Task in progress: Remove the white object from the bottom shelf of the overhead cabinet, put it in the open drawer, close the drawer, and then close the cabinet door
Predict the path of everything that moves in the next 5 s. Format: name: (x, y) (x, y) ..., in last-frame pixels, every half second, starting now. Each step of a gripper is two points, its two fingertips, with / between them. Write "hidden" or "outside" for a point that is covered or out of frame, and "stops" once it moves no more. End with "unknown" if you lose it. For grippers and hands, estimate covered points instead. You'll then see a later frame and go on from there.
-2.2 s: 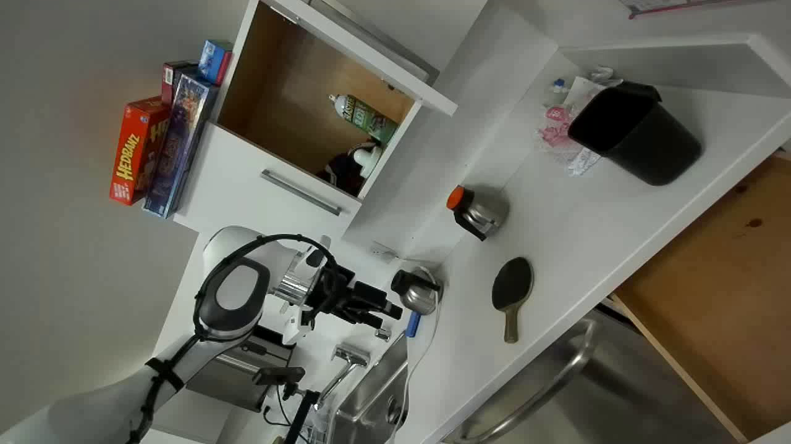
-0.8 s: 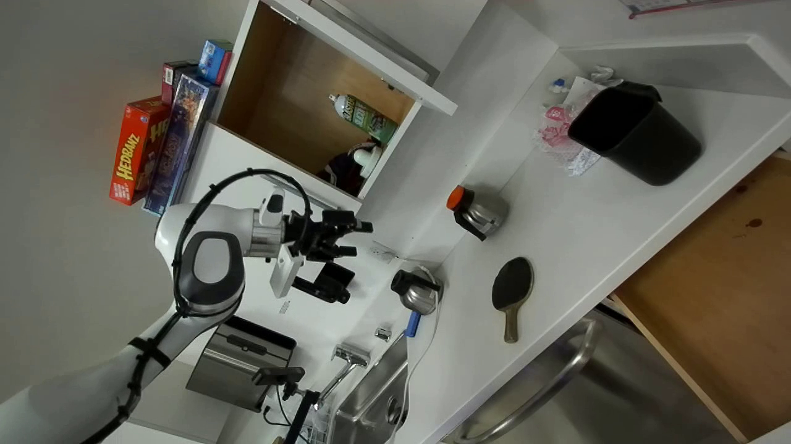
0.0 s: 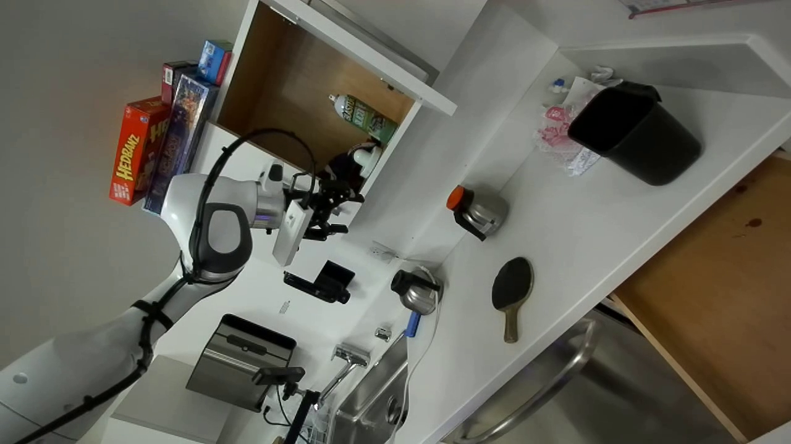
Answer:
white round lid with knob: (367, 159) (367, 159) (367, 159) (367, 159) (367, 159) (367, 159) (363, 164) (358, 171) (352, 178) (364, 201) (425, 212)
gripper: (361, 198)/(347, 227) (361, 175)/(349, 204) (357, 157)/(346, 187) (359, 154)/(348, 182) (364, 144)/(354, 171) (368, 141)/(358, 168) (366, 149)/(361, 163) (361, 154)/(356, 168) (353, 164)/(348, 178) (365, 184)/(360, 196) (424, 194)/(417, 202)

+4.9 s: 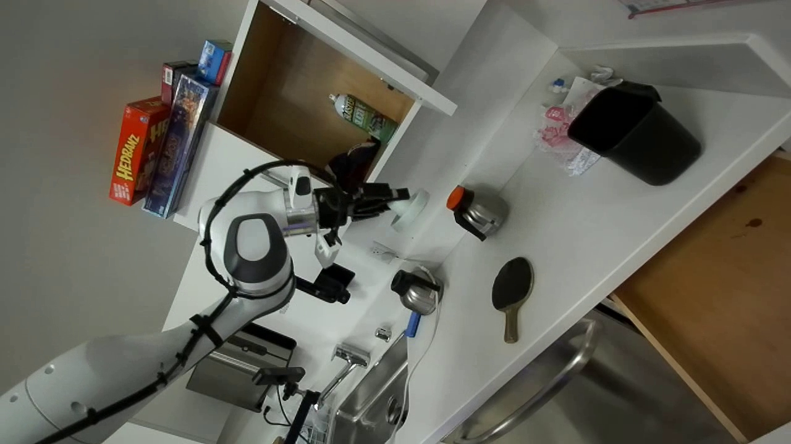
white round lid with knob: (408, 210) (474, 218) (484, 223) (524, 237) (575, 253) (630, 271) (685, 289) (718, 310) (744, 327) stops
gripper: (406, 193)/(399, 202) (471, 201)/(463, 206) (479, 206)/(472, 211) (516, 219)/(507, 221) (577, 234)/(564, 230) (648, 264)/(633, 256) (690, 279)/(675, 268) (702, 292)/(687, 278) (700, 289)/(682, 272) (699, 289)/(682, 272) (673, 302)/(652, 279)

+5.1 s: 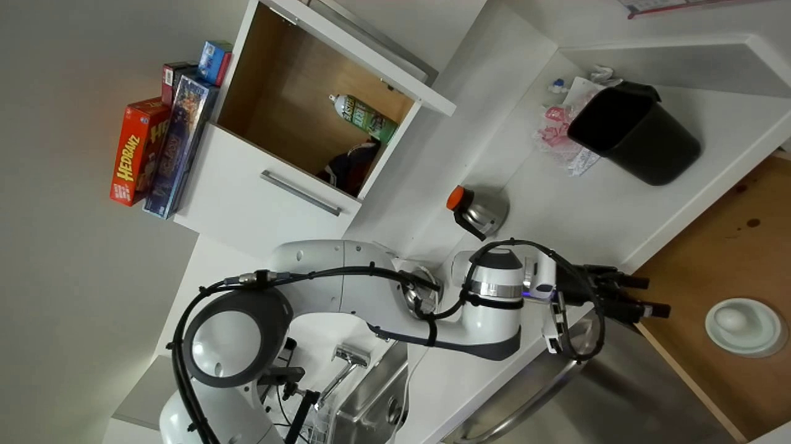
white round lid with knob: (744, 327) (744, 327) (744, 327) (744, 327) (742, 325) (738, 322) (733, 318) hidden hidden hidden (671, 269)
wooden drawer with white front: (732, 306) (732, 306) (732, 306) (732, 306) (731, 305) (730, 303) (728, 302) (726, 292) (722, 278) stops
gripper: (667, 309)/(647, 285) (668, 319)/(644, 287) (706, 353)/(670, 307) (758, 385)/(707, 320) outside/(768, 352) outside outside outside/(787, 352) (742, 313)/(725, 294) (712, 276)/(673, 241) (713, 308)/(686, 283)

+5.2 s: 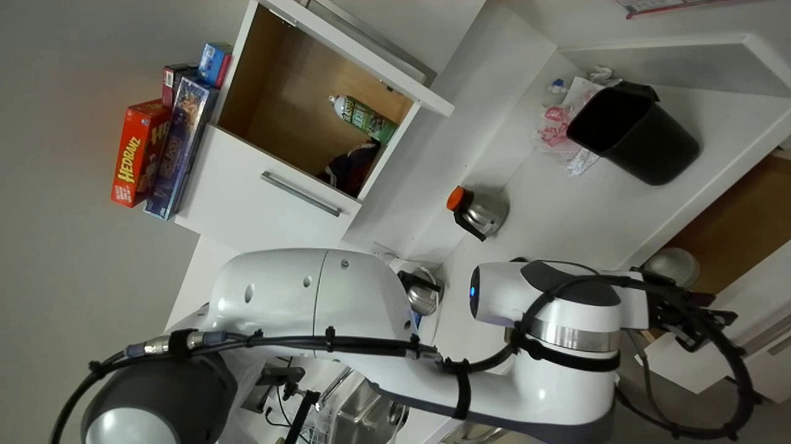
wooden drawer with white front: (721, 274) (721, 274) (721, 274) (718, 268) (713, 259) (707, 251) stops
gripper: (729, 317)/(708, 300) (746, 320)/(745, 319) (733, 361)/(733, 361) (742, 304)/(741, 304) (710, 264)/(709, 264) (692, 258)/(691, 258) (658, 259)/(657, 259) (633, 276)/(633, 276) (598, 261)/(598, 261) (531, 236)/(531, 236) (514, 257)/(514, 258)

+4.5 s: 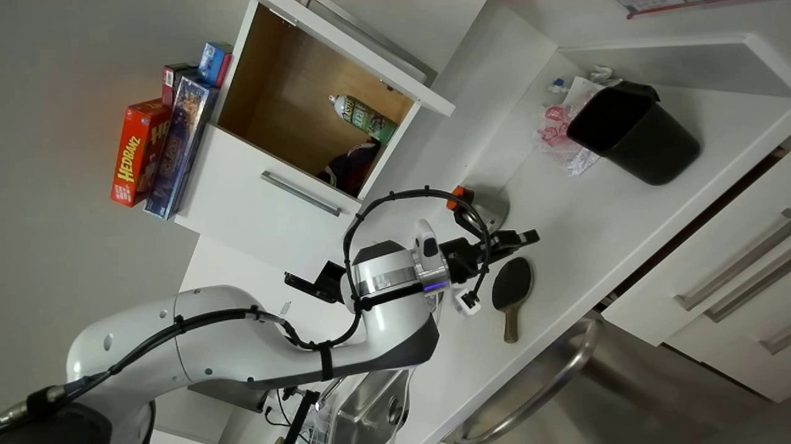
gripper: (535, 236)/(535, 236) (513, 254)/(513, 254) (509, 288)/(509, 288) (493, 277)/(493, 277) (498, 269)/(498, 269) (499, 268)/(498, 269) (497, 255)/(497, 255) (491, 240)/(491, 240) (478, 223)/(477, 223) (455, 199)/(455, 199) (443, 183)/(442, 183)

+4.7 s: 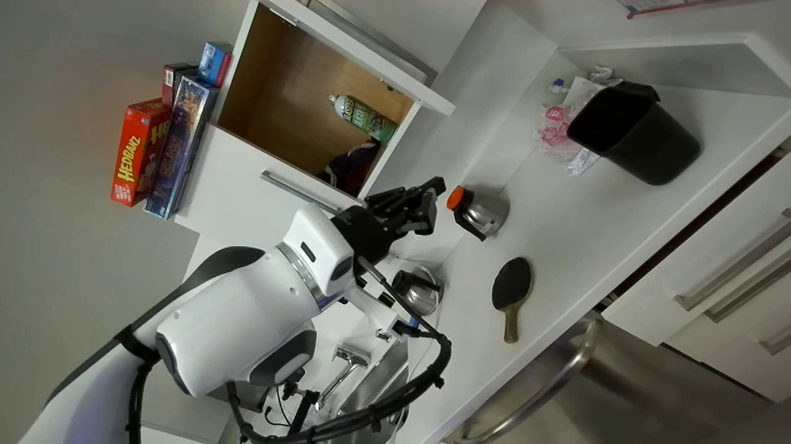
white cabinet door with poster: (358, 48) (358, 48) (358, 48) (358, 48) (358, 48) (358, 48) (351, 52) (335, 59) (316, 69) (309, 80) (305, 92)
gripper: (442, 183)/(442, 183) (443, 183)/(443, 183) (418, 112)/(417, 112) (411, 59)/(411, 59) (427, 46)/(426, 46) (434, 50)/(434, 50) (436, 81)/(436, 81) (426, 107)/(426, 107) (414, 131)/(414, 131) (393, 167)/(393, 168) (373, 195)/(372, 195)

